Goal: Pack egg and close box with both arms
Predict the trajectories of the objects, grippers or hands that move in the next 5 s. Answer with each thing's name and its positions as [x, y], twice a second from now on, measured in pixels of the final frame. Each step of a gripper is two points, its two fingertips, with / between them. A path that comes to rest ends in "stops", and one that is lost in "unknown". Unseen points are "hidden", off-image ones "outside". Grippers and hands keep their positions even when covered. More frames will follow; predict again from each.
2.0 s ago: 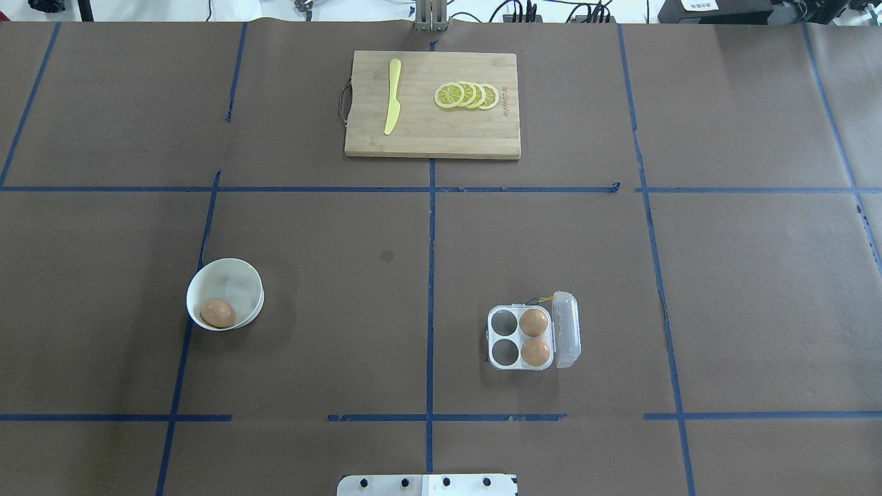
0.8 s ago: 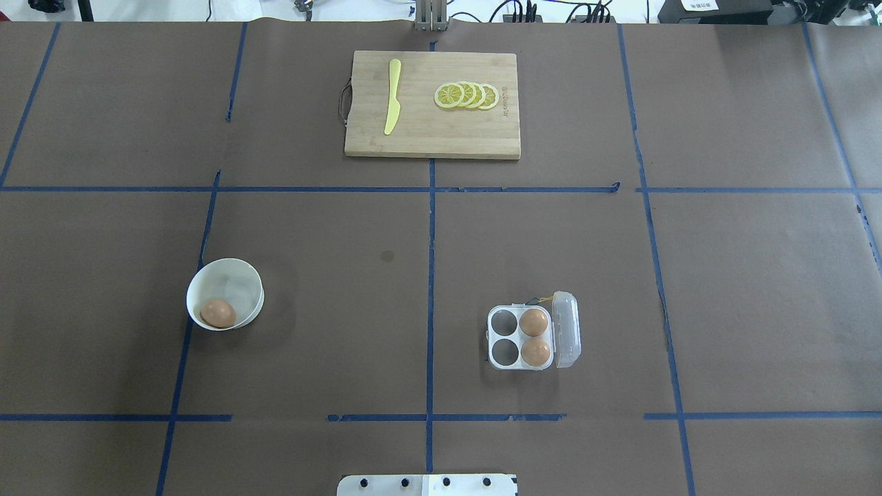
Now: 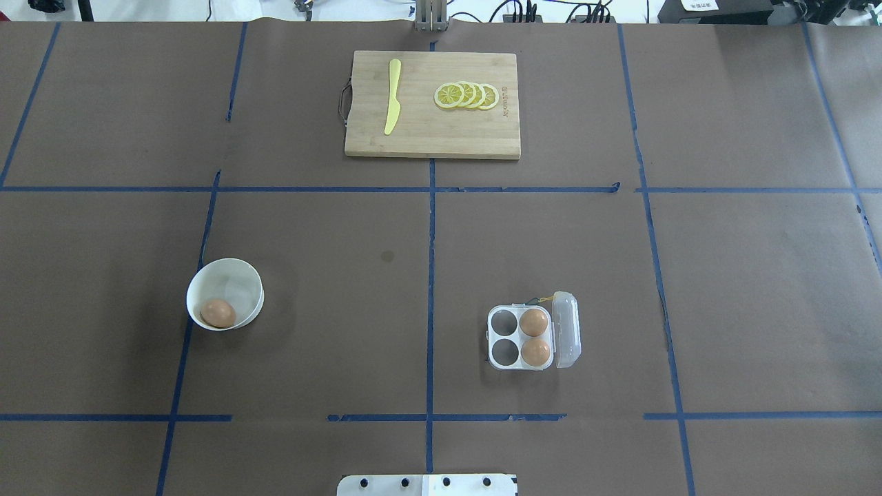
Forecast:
robot's left gripper: outside outside [91, 165]/[120, 200] [149, 209]/[175, 242] [186, 258]/[206, 287] [204, 279]/[220, 304] [210, 285]/[226, 309] [217, 287]/[234, 313] [226, 294]/[242, 319] stops

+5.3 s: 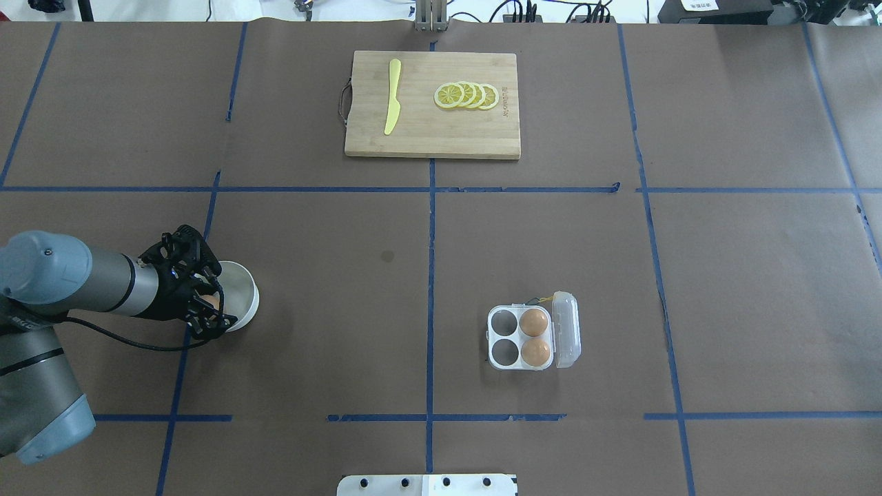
brown egg: [209, 302] [209, 302] [208, 304] [208, 306] [204, 297] [217, 263] [266, 222] [319, 219] [424, 280] [487, 318] [507, 330]
robot's left gripper: [220, 293]/[237, 320] [214, 291]/[232, 320] [213, 292]/[231, 323] [212, 294]/[230, 324] [208, 288]/[225, 315] [227, 241]/[246, 268] [263, 206]/[288, 228] [314, 201]/[340, 208] [419, 266]/[445, 261] [488, 314]/[516, 307] [503, 321]/[531, 313]

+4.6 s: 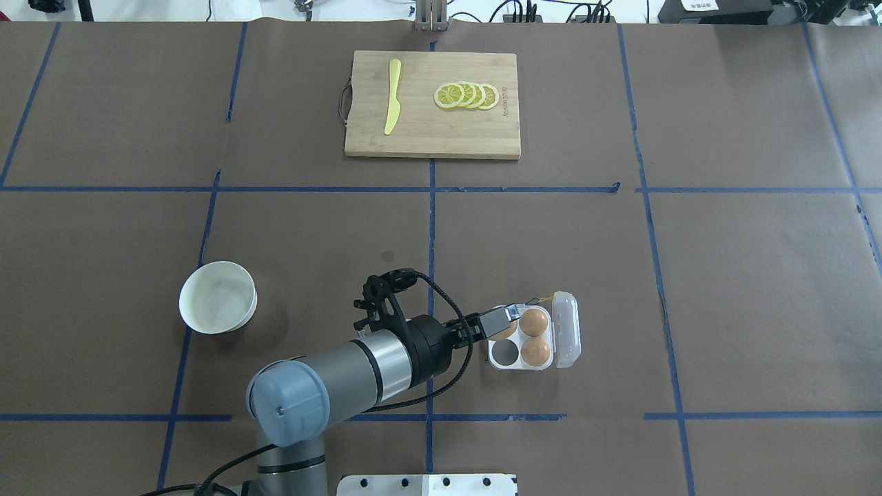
brown egg: [502, 327] [509, 332] [510, 334] [510, 335] [507, 351] stops
robot's left gripper: [495, 318]/[523, 311] [503, 322]/[531, 313] [503, 323]/[531, 314] [501, 324]/[530, 315] [494, 326]/[530, 316] [488, 316]/[534, 311] [407, 256]/[457, 262] [243, 118]/[298, 140] [37, 90]/[98, 102] outside outside

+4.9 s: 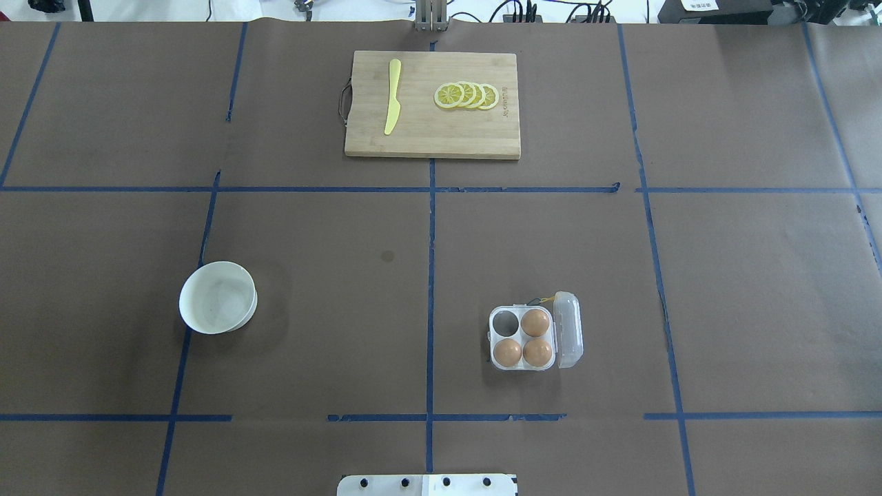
robot's right gripper: outside outside [797, 244]/[814, 246] [644, 267]/[649, 268] [530, 280]/[535, 282] [528, 270]/[534, 272] [608, 287]/[615, 288] [597, 333]/[603, 333] [542, 330]/[548, 331] [564, 311]/[572, 312] [692, 280]/[704, 280]

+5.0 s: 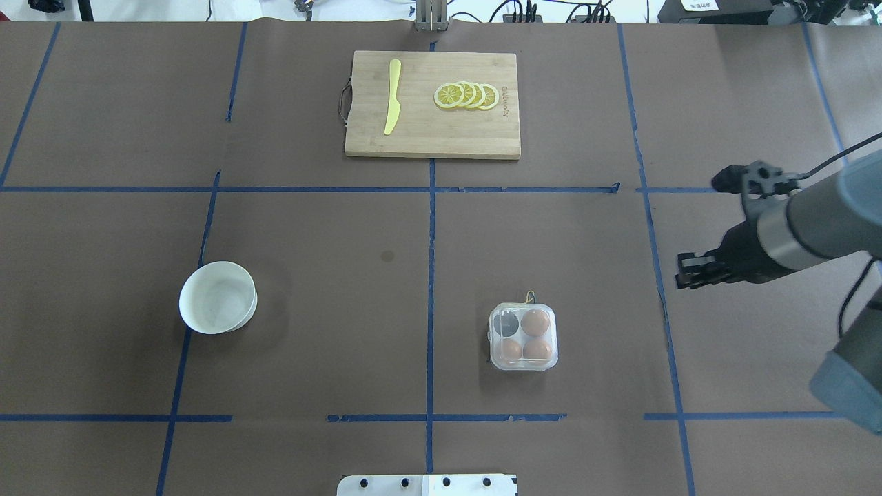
robot's right gripper: [708, 276]/[720, 276] [877, 240]/outside outside outside outside outside outside outside stops

